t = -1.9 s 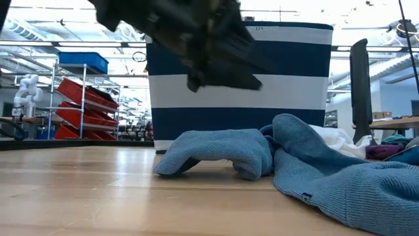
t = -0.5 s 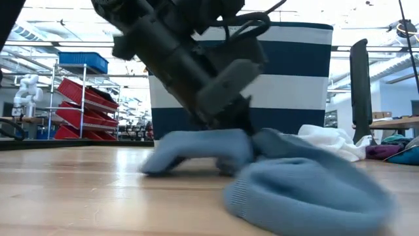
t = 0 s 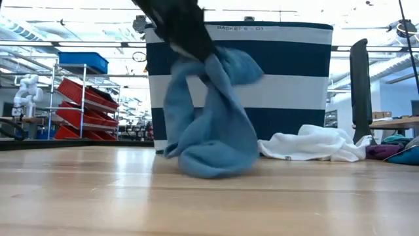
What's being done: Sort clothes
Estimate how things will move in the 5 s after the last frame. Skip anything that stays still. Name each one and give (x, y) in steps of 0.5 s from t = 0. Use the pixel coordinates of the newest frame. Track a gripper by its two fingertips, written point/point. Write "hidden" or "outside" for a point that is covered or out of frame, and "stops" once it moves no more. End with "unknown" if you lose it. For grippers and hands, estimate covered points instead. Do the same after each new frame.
light blue socks: (211, 115) (166, 34) (129, 17) (130, 18) (159, 12) (189, 5) (204, 10) (200, 24) hidden hidden hidden
robot's left gripper: (222, 70)/(222, 70) outside outside outside outside outside outside outside outside outside outside
robot's right gripper: outside outside outside outside outside outside outside (205, 21)/(205, 21) (206, 37)/(210, 40) (242, 38)/(250, 42) outside/(248, 3)

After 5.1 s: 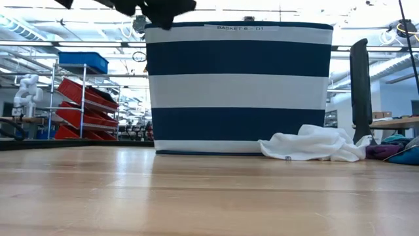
robot's left gripper: (196, 6)/outside (212, 18)/(199, 7) (235, 13)/(229, 0) (290, 68)/(291, 66) (321, 81)/(331, 87) (334, 98)/(343, 109) (343, 101)/(345, 117) (335, 115)/(335, 130) (320, 128)/(317, 143) (318, 136)/(314, 150) (316, 142)/(313, 156)
robot's right gripper: outside outside/(330, 3) (386, 28)/(380, 44) outside outside outside outside outside outside outside outside

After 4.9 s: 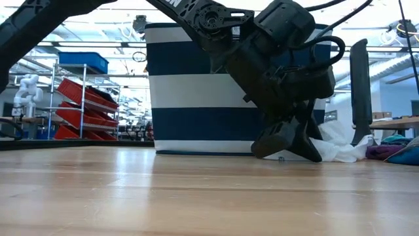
white socks: (316, 146) (299, 147) (296, 153) (298, 154) (303, 155) (296, 77) (288, 2) (246, 5) (216, 13) (229, 16) (227, 9)
robot's left gripper: (319, 139)/(315, 153) (287, 147)/(276, 157) (305, 94)/(296, 100) (300, 149)/(289, 159) (296, 155)/(295, 156) (273, 42)/(273, 42) outside outside outside outside outside

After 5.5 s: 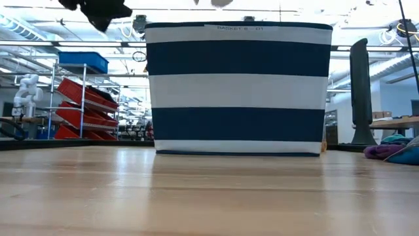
robot's left gripper: (130, 13)/(122, 2) (136, 10)/outside (136, 7)/outside outside outside (181, 12)/(177, 3) (182, 4)/outside outside outside (239, 5)/(241, 4) (254, 29)/(256, 31)
robot's right gripper: outside outside (225, 28)/(226, 29) (241, 36)/(246, 42) outside/(264, 8) outside outside outside outside outside/(389, 21) outside

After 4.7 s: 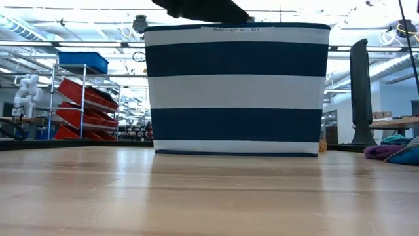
teal and grey socks: (410, 153) (410, 153) (410, 153) (410, 153) (410, 153) (410, 153) (410, 153) (411, 154) (413, 155) (405, 81) hidden
robot's left gripper: (243, 17)/(245, 17) (256, 29)/(259, 30) (256, 32)/(259, 33) (256, 33)/(260, 34) (256, 33)/(260, 34) (254, 39)/(258, 40) (254, 38)/(258, 39) (255, 39)/(258, 39) (249, 18)/(253, 18) (239, 14)/(243, 15) (238, 15)/(242, 16)

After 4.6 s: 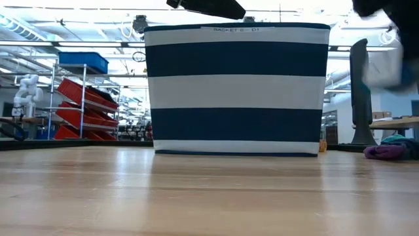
robot's left gripper: (239, 15)/(242, 15) (238, 15)/(242, 16) (238, 15)/(242, 16) (238, 16)/(242, 17) (234, 25)/(236, 28) (233, 26)/(235, 28) (226, 34)/(227, 38) (223, 38)/(225, 42) stops
robot's right gripper: (408, 83)/(409, 83) outside outside/(261, 0) (261, 33)/(263, 33) (260, 35)/(268, 37) (272, 44)/(284, 43) (267, 16)/(276, 23) (335, 3)/(341, 21) (398, 97)/(404, 92) (383, 129)/(394, 121) (378, 150)/(396, 145)

